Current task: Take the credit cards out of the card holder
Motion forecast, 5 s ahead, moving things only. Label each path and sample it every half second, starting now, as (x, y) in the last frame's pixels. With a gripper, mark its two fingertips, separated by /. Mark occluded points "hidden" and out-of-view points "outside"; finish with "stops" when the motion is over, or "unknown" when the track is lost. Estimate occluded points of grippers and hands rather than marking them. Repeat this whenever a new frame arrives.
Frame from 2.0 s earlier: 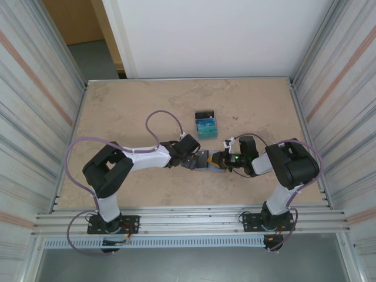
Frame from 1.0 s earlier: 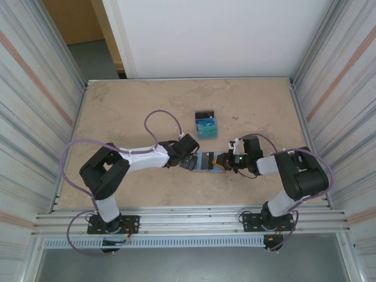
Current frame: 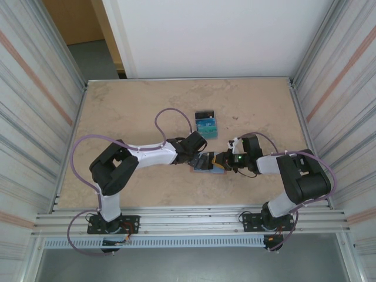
black credit card: (207, 161) (208, 161) (212, 158) (217, 151) (212, 147) (204, 151) (200, 154) (196, 155) (191, 144) (188, 135) (189, 139)
robot's left gripper: (184, 152)/(202, 160) (184, 152)/(202, 160) (182, 152)/(200, 161) (178, 147)/(197, 155) (179, 137)/(197, 148) (188, 139)/(195, 155) (190, 145)/(192, 153) (193, 153)/(193, 153) (183, 141)/(183, 141) (183, 134)/(183, 134) (183, 134)/(184, 135)
robot's right gripper: (212, 162)/(213, 163) (210, 160)/(211, 161) (218, 158)/(218, 158) (222, 151)/(222, 151) (215, 147)/(215, 147) (204, 153)/(205, 153) (199, 155)/(200, 155) (199, 156)/(201, 152) (206, 144)/(213, 138) (198, 141)/(202, 135) (195, 137)/(195, 137)

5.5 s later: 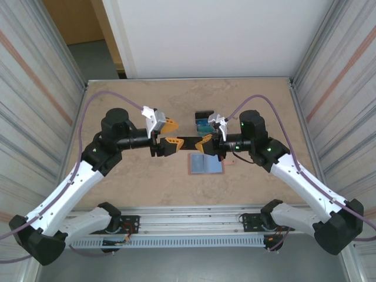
black credit card: (189, 143) (193, 149) (193, 149) (190, 130) (197, 122) (205, 113) (204, 114) (204, 114) (203, 115) (201, 116) (200, 117)
robot's left gripper: (178, 127)/(183, 141) (190, 139)/(192, 149) (193, 148)/(193, 148) (190, 129)/(191, 129) (203, 109)/(204, 110) (207, 112)/(207, 112) (207, 111)/(207, 111) (207, 114)/(207, 114) (204, 118)/(204, 118) (203, 119)/(203, 119) (202, 112)/(202, 115)
robot's right gripper: (197, 146)/(197, 145) (197, 151)/(197, 151) (197, 151)/(197, 150) (204, 140)/(212, 133) (214, 130)/(233, 127) (225, 130)/(245, 130) stops

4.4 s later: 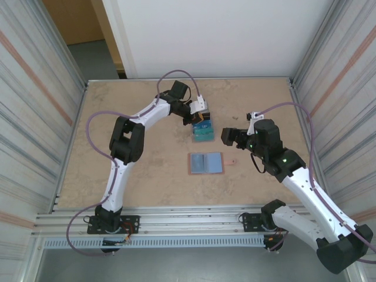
pink card holder with clear sleeves: (206, 163) (206, 163) (206, 163) (206, 163) (206, 163) (206, 163) (206, 163) (207, 163) (205, 163) (208, 162) (213, 160)
robot's left gripper: (203, 119)/(203, 119) (202, 112)/(202, 115) (200, 110)/(201, 115) (177, 110)/(184, 119) (150, 138)/(168, 144) (146, 149)/(166, 153) (145, 150)/(165, 153) (148, 149)/(168, 153) (149, 148)/(169, 152) (148, 146)/(169, 150) (146, 145)/(167, 150)
robot's right gripper: (225, 131)/(245, 131) (224, 131)/(244, 132) (224, 132)/(244, 133) (215, 149)/(229, 148) (195, 161)/(206, 159) (190, 166)/(202, 163) (192, 166)/(199, 164) (193, 165)/(199, 164) (194, 165)/(197, 164) (195, 165)/(200, 164) (204, 161)/(207, 160)

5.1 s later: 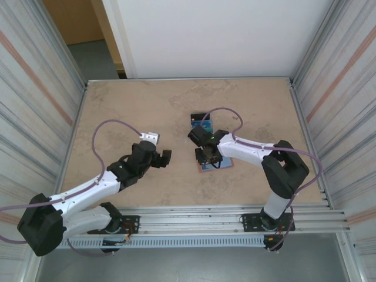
blue credit card: (206, 160) (206, 160) (206, 160) (206, 160) (206, 160) (206, 160) (202, 163) (200, 166) stops
pink card holder with clear sleeves: (214, 160) (214, 160) (214, 160) (214, 160) (214, 160) (214, 160) (211, 162) (208, 165) stops
robot's left gripper: (146, 145)/(167, 150) (147, 145)/(167, 149) (153, 146)/(174, 152) (165, 151)/(184, 158) (170, 151)/(189, 157) (174, 151)/(193, 157) (172, 153)/(191, 158) (170, 155)/(190, 160) (170, 157)/(189, 164) stops
robot's right gripper: (204, 160)/(208, 160) (213, 155)/(219, 154) (229, 158)/(235, 158) (227, 153)/(231, 153) (211, 156)/(215, 156) (210, 159)/(214, 160) (206, 162)/(209, 162) (203, 165)/(206, 166) stops

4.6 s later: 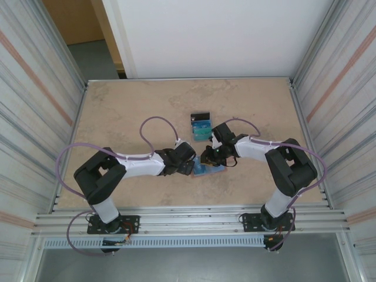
robot's left gripper: (170, 157)/(189, 164) (170, 156)/(189, 164) (170, 156)/(188, 164) (170, 156)/(188, 164) (170, 156)/(188, 164) (170, 156)/(188, 164) (170, 156)/(188, 163) (170, 155)/(188, 163) (170, 155)/(188, 163) (169, 155)/(188, 164) (182, 150)/(200, 160)
robot's right gripper: (201, 163)/(205, 164) (202, 164)/(206, 165) (201, 165)/(204, 166) (201, 161)/(203, 162) (200, 161)/(202, 163) (200, 161)/(201, 162) (201, 160)/(202, 161) (204, 158)/(205, 160) (208, 160)/(208, 161) (211, 163)/(211, 163) (211, 163)/(211, 163)

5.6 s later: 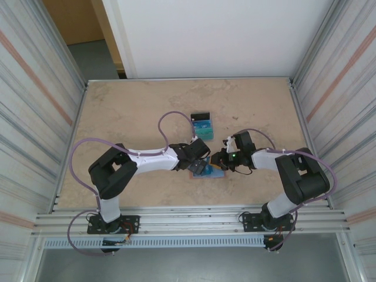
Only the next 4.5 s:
blue credit card: (206, 166) (205, 165) (214, 159) (210, 159) (205, 160) (201, 160) (199, 157) (193, 149) (194, 142) (194, 141)
robot's left gripper: (183, 154)/(200, 164) (183, 154)/(200, 164) (178, 153)/(196, 163) (185, 139)/(200, 153) (196, 145)/(200, 155) (195, 149)/(197, 156) (198, 160)/(198, 160) (189, 150)/(189, 150) (190, 142)/(190, 142) (191, 142)/(191, 142)
robot's right gripper: (209, 163)/(211, 164) (208, 163)/(209, 163) (216, 156)/(216, 156) (212, 151)/(213, 151) (203, 155)/(203, 155) (201, 158)/(201, 158) (200, 159)/(202, 156) (207, 150)/(213, 143) (202, 149)/(205, 142) (198, 145)/(198, 145)

